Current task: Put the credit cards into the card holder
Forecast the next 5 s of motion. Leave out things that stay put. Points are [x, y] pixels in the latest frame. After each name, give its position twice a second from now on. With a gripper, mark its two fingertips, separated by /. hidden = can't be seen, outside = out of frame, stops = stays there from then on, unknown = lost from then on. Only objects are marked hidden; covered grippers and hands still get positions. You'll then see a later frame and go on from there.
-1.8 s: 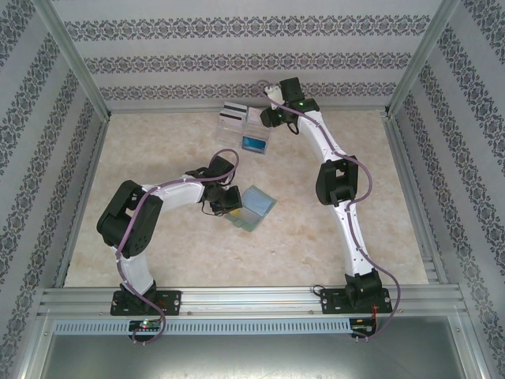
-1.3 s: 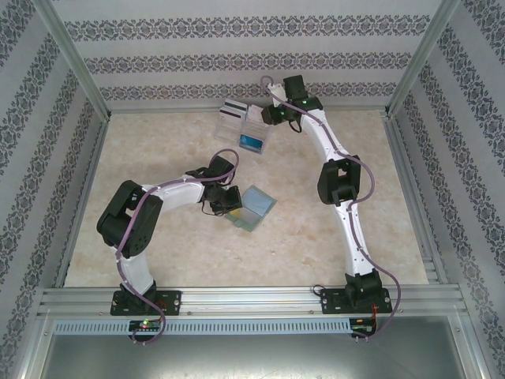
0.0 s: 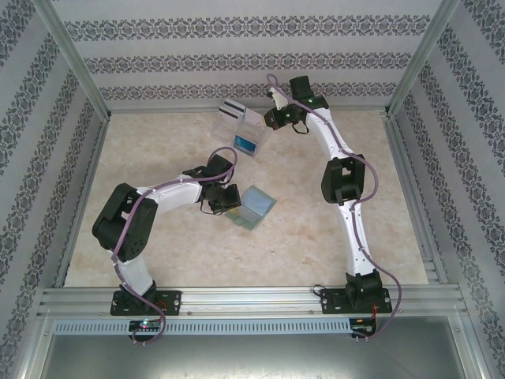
clear acrylic card stand: [240, 129] [236, 145] [234, 156] [235, 158] [237, 157] [238, 157] [238, 156] stops
white card with pink flowers: [254, 119] [251, 135] [250, 146] [251, 148] [252, 148] [253, 147] [254, 146] [254, 144] [255, 142] [256, 140] [256, 137]
robot's right gripper: [265, 122]/[265, 122] [264, 135]/[264, 135] [261, 154]/[262, 153] [254, 155]/[264, 149] [257, 148]/[270, 141] [253, 154]/[267, 145] [256, 150]/[268, 142] [257, 147]/[268, 141] [260, 145]/[270, 140] [262, 141]/[270, 136] [265, 137]/[267, 136]

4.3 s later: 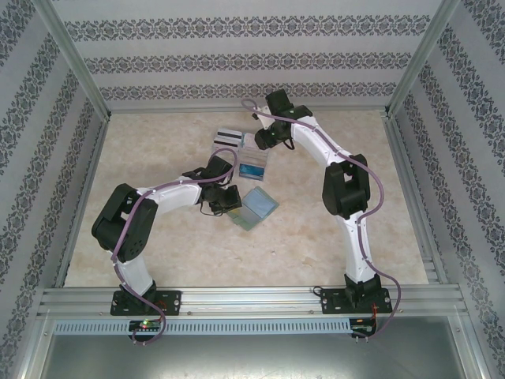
white card with pink flowers: [256, 141] [256, 139] [256, 133] [261, 129] [261, 162] [258, 200] [255, 212] [252, 215] [254, 210] stops
robot's left gripper: [238, 207]/[239, 207] [238, 207]/[239, 207] [238, 207]/[239, 207] [238, 207]/[239, 207] [237, 208]/[239, 207] [238, 208]/[239, 208] [236, 197]/[241, 195] [229, 224]/[233, 222] stops
robot's right gripper: [262, 143]/[270, 139] [265, 137]/[269, 136] [265, 135]/[266, 134] [268, 132]/[269, 132] [274, 154]/[275, 154] [266, 204]/[266, 204] [259, 216]/[260, 216] [263, 213]/[263, 213] [265, 209]/[265, 209] [264, 215]/[265, 215] [265, 205]/[266, 205]

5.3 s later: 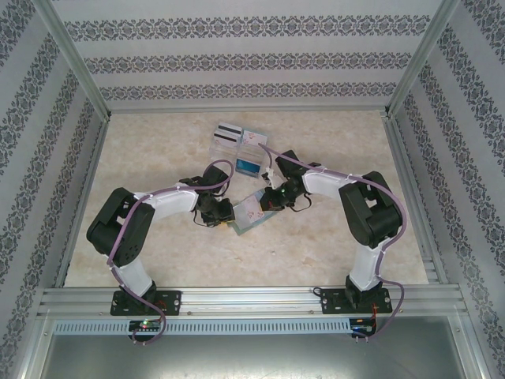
white card with pink flowers: [252, 209] [257, 207] [254, 210] [253, 207] [252, 202] [251, 195] [252, 177] [252, 172] [251, 172] [251, 171] [252, 183]
robot's left gripper: [227, 221]/[231, 220] [227, 221]/[231, 220] [227, 221]/[231, 220] [227, 221]/[231, 220] [224, 218]/[228, 217] [223, 202]/[231, 198] [240, 179]/[244, 174] [245, 174]/[247, 170] [246, 167]/[246, 167] [245, 168]/[245, 168] [241, 177]/[243, 173]
robot's right gripper: [262, 210]/[262, 210] [268, 208]/[268, 208] [262, 211]/[262, 211] [258, 215]/[258, 215] [256, 214]/[256, 214] [259, 198]/[259, 198] [262, 179]/[262, 179] [260, 176]/[260, 176] [258, 171]/[260, 175] [256, 166]/[258, 169] [257, 172]/[257, 172]

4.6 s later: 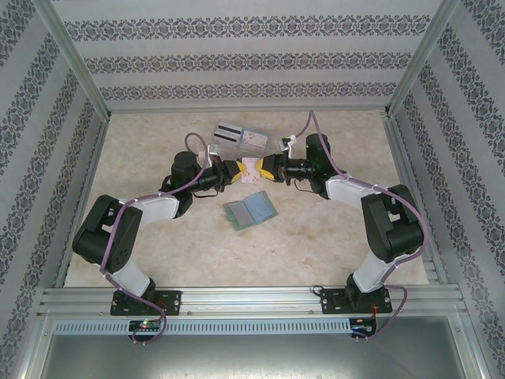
white card with pink flowers: [251, 171] [252, 187] [254, 203] [253, 207] [252, 210] [252, 212] [250, 212] [243, 216] [255, 209] [263, 205] [260, 207]
robot's left gripper: [245, 168]/[245, 168] [237, 183]/[240, 179] [223, 223]/[232, 218] [221, 226]/[230, 222] [221, 226]/[227, 224] [222, 226]/[226, 224] [222, 226]/[227, 224] [222, 226]/[227, 224] [222, 226]/[226, 224] [222, 225]/[226, 224] [225, 219]/[229, 218]
robot's right gripper: [256, 167]/[257, 170] [259, 176]/[259, 176] [258, 203]/[258, 203] [257, 203]/[257, 203] [256, 208]/[256, 208] [257, 210]/[257, 210] [255, 208]/[255, 208] [249, 210]/[250, 210] [249, 211]/[249, 211] [270, 204]/[270, 204] [261, 202]/[262, 202]

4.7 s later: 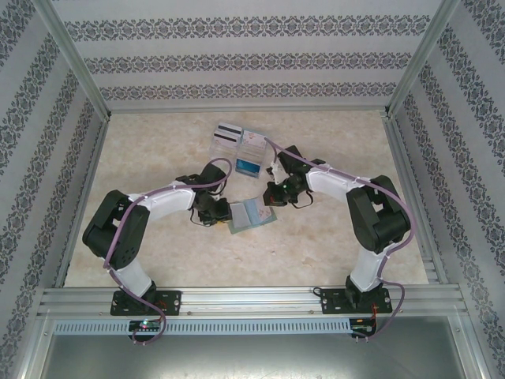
white card with pink flowers: [263, 206] [258, 207] [253, 208] [251, 209] [253, 211] [252, 211] [257, 207] [271, 215] [273, 222] [276, 195] [305, 188]
green card holder wallet: [251, 215] [251, 214] [251, 214] [251, 214] [251, 215] [251, 215] [252, 214] [253, 213] [250, 211] [251, 208] [264, 210]
robot's left gripper: [224, 221]/[229, 220] [222, 212]/[228, 211] [230, 211]/[236, 210] [228, 220]/[232, 219] [228, 220]/[232, 219] [228, 220]/[232, 219] [228, 219]/[233, 217] [230, 190]/[236, 189] [226, 214]/[229, 214] [258, 226]/[261, 225] [250, 194]/[255, 193]
robot's right gripper: [265, 205]/[266, 205] [261, 197]/[261, 197] [256, 201]/[256, 201] [255, 204]/[256, 204] [256, 208]/[257, 207] [255, 208]/[255, 208] [255, 206]/[256, 206] [275, 217]/[276, 217] [276, 221]/[276, 221] [276, 195]/[276, 195] [307, 181]/[308, 181]

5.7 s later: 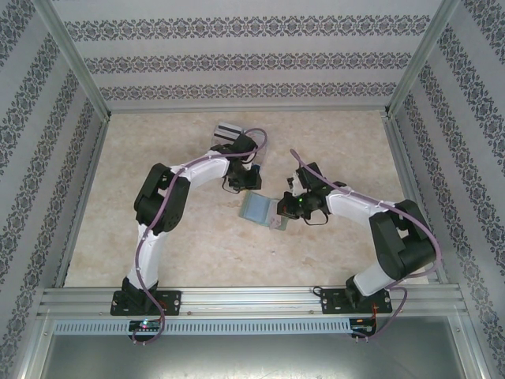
white card with pink flowers: [275, 214] [273, 209] [268, 214] [264, 218] [256, 217] [252, 215] [251, 220] stops
green card holder wallet: [264, 211] [266, 217] [262, 221] [259, 225] [252, 225] [250, 225] [252, 223] [255, 223] stops
robot's left gripper: [250, 189]/[257, 189] [246, 201]/[253, 201] [244, 205]/[250, 205] [243, 206]/[247, 206] [223, 206]/[234, 205] [220, 233]/[230, 231] [229, 232]/[231, 232] [232, 232]/[233, 231] stops
robot's right gripper: [278, 213]/[278, 213] [275, 206]/[275, 206] [270, 212]/[270, 213] [266, 219]/[267, 219] [260, 217]/[261, 217] [256, 212]/[257, 212] [251, 219]/[251, 219] [255, 220]/[255, 220] [246, 221]/[247, 221] [250, 220]/[259, 220] [263, 217]/[270, 216]

